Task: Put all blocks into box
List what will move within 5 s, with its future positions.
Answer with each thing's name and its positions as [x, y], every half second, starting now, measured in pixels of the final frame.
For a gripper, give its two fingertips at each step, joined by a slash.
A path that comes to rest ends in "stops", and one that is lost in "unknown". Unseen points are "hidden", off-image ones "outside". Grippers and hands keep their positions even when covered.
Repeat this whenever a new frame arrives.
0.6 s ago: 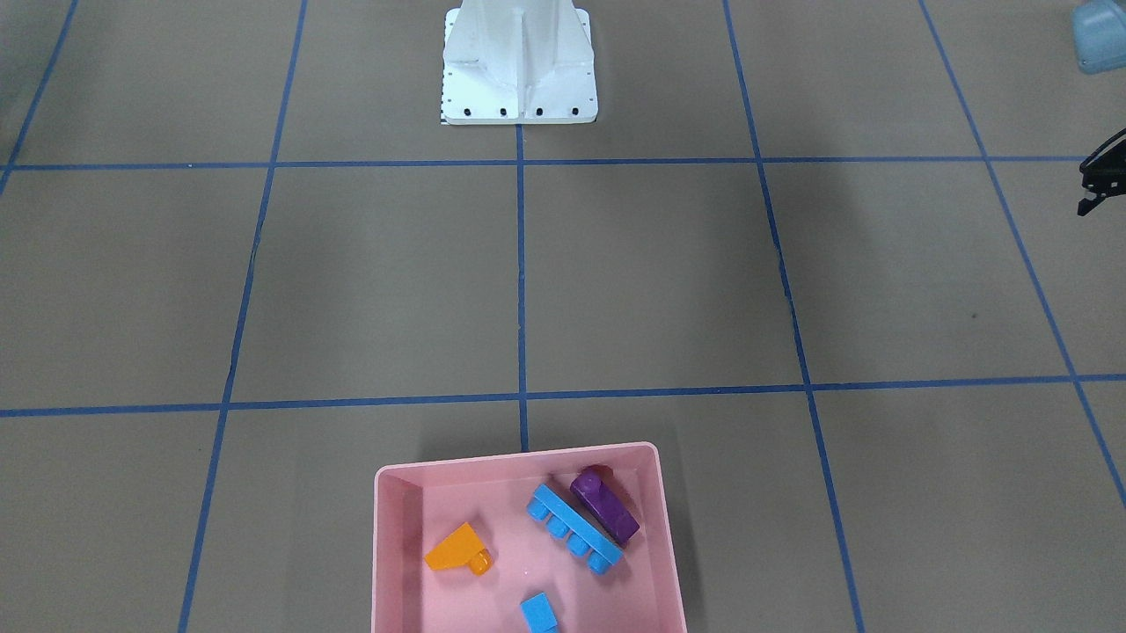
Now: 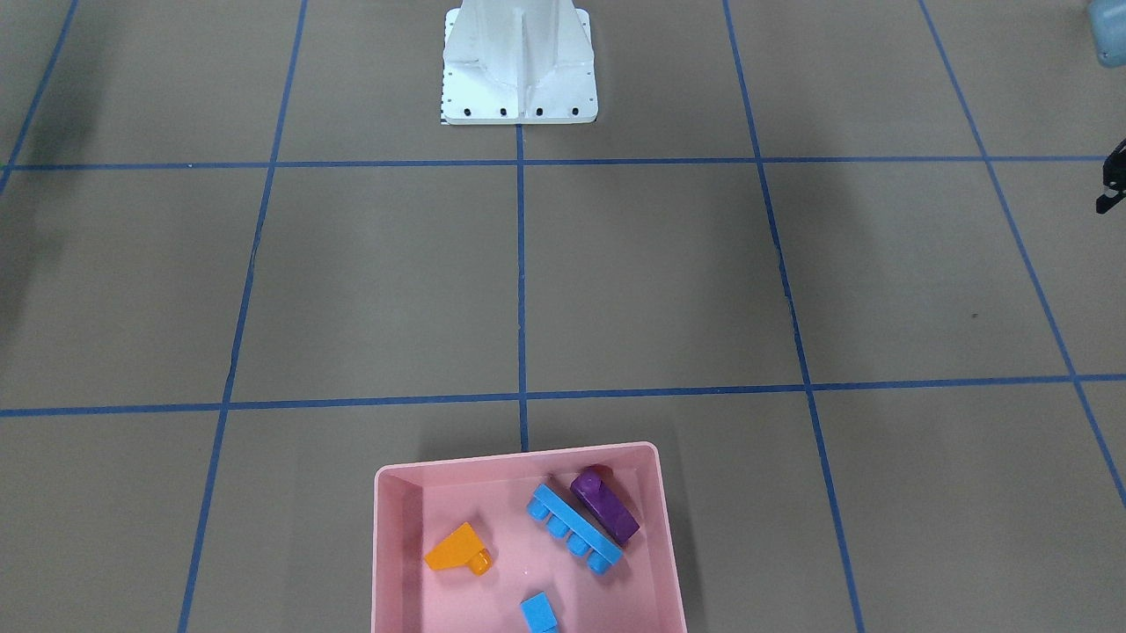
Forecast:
green block: hidden hidden [30, 290] [136, 360] [316, 437] [415, 494] [480, 541] [518, 572] [517, 577] stops
robot's left gripper: outside/[1104, 210] outside outside outside outside outside outside outside outside outside outside
robot's right gripper: outside outside [12, 292]/outside [152, 365]/[114, 363] [341, 444]/[304, 438] [467, 522]/[433, 517] [525, 547]/[488, 545] [553, 545]/[468, 540] [536, 532]/[443, 528] [385, 481]/[288, 484] [134, 423]/[37, 439]

